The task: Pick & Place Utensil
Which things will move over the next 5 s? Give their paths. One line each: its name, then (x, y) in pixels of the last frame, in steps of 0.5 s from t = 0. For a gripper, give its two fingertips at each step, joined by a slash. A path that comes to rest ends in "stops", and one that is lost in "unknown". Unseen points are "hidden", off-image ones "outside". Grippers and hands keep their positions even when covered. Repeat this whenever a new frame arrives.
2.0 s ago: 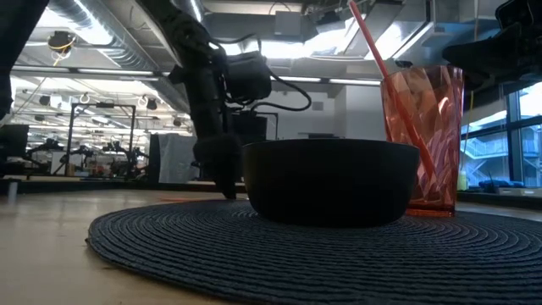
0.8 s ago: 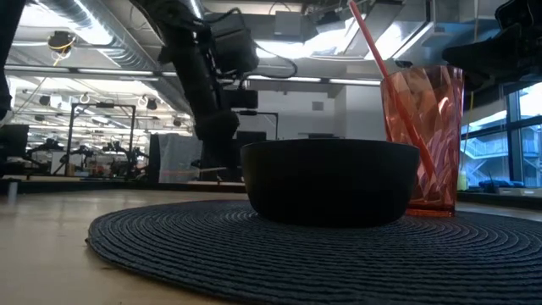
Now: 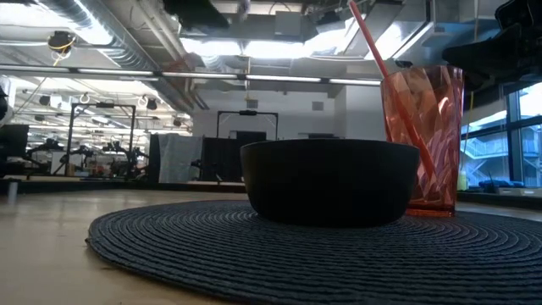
orange-handled spoon: (207, 40) (175, 38) (159, 49) (148, 61) (146, 65) (145, 68) (145, 68) (162, 57) (179, 47) (206, 52) (239, 67)
robot's left gripper: (225, 27)/(225, 27) (193, 12)/(193, 11) (165, 15)/(165, 15) (154, 35)/(154, 35) (152, 41)/(152, 41) (152, 45)/(152, 45) (152, 45)/(152, 45) (160, 29)/(160, 29) (198, 12)/(198, 12) outside (253, 18)/(253, 18)

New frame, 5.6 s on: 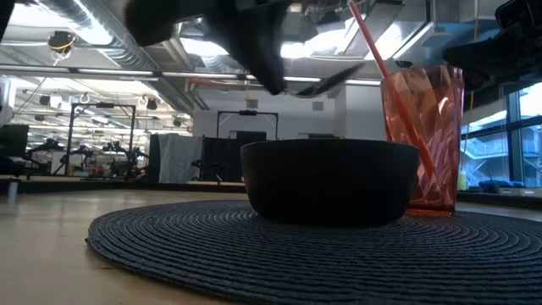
orange-handled spoon: (279, 86) (281, 118) (283, 150) (284, 171) (284, 173) stops
robot's left gripper: (275, 91)/(274, 91) (295, 135)/(295, 135) (291, 151)/(291, 151) (289, 176)/(289, 176) (306, 150)/(298, 154) (255, 10)/(254, 10) outside (189, 26)/(189, 26) (164, 38)/(164, 38) (136, 41)/(135, 41) (130, 50)/(129, 50)
robot's right gripper: (444, 54)/(443, 54) (444, 52)/(443, 53) (444, 52)/(443, 53) (444, 52)/(443, 53) (444, 52)/(443, 53) (444, 54)/(443, 55) (444, 54)/(443, 54) (444, 54)/(443, 55) (445, 52)/(444, 53) (453, 38)/(453, 38) (449, 43)/(449, 43)

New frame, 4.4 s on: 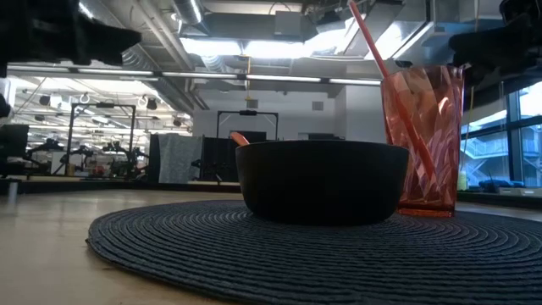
robot's left gripper: (140, 37)/(140, 37) (131, 50)/(131, 50) (130, 55)/(130, 55) (134, 69)/(133, 69) (135, 67)/(134, 67) (140, 72)/(140, 72) (147, 87)/(146, 87) stops
robot's right gripper: (451, 41)/(450, 41) (453, 40)/(453, 40) (433, 65)/(433, 65) (429, 76)/(428, 76) (432, 74)/(432, 74) (439, 53)/(439, 53) (430, 72)/(430, 72) (431, 72)/(430, 72) (431, 73)/(430, 73) (431, 65)/(430, 66) (431, 65)/(430, 66)

